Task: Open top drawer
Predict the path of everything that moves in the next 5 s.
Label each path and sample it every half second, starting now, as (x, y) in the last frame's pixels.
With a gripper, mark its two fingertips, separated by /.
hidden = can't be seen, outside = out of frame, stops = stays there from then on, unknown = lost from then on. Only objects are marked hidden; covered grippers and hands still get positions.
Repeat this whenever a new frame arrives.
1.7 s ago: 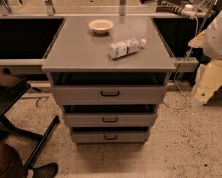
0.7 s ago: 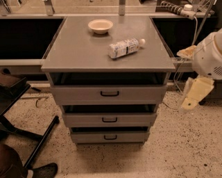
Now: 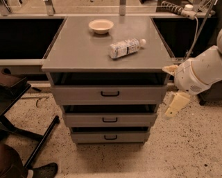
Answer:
robot gripper: (162, 69)/(166, 118) (160, 70)/(164, 119) (153, 79)/(157, 125) (149, 86)/(151, 130) (148, 87)/(148, 129) (150, 85)/(147, 126) (152, 83)/(146, 123) (151, 80)/(144, 119) (145, 78)/(140, 115) (141, 79)/(138, 116) (140, 80)/(138, 117)

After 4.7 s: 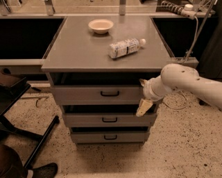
gray drawer with black handle: (109, 89) (109, 90) (109, 90) (109, 91) (109, 91) (109, 92) (109, 92) (109, 94) (109, 95) stops
robot gripper: (140, 80)/(137, 116) (140, 81)/(138, 118) (140, 82)/(138, 119) (140, 83)/(139, 122) (140, 84)/(139, 123) (139, 85)/(140, 124) (139, 86)/(140, 126) (137, 89)/(140, 128) (136, 91)/(140, 130) (135, 92)/(141, 132) (135, 94)/(141, 133)

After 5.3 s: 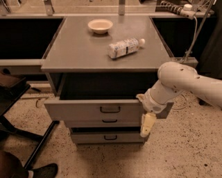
gray drawer with black handle: (109, 97) (109, 101) (109, 105) (109, 109) (110, 113) (110, 114) (110, 115) (110, 116) (110, 117) (110, 119) (109, 123)
robot gripper: (136, 96)/(143, 137) (137, 102)/(144, 143) (138, 109)/(146, 152) (139, 116)/(149, 161) (139, 123)/(151, 171) (139, 127)/(152, 173) (139, 131)/(153, 176) (138, 134)/(153, 177) (138, 136)/(155, 177) (138, 140)/(157, 177) (139, 147)/(159, 177)

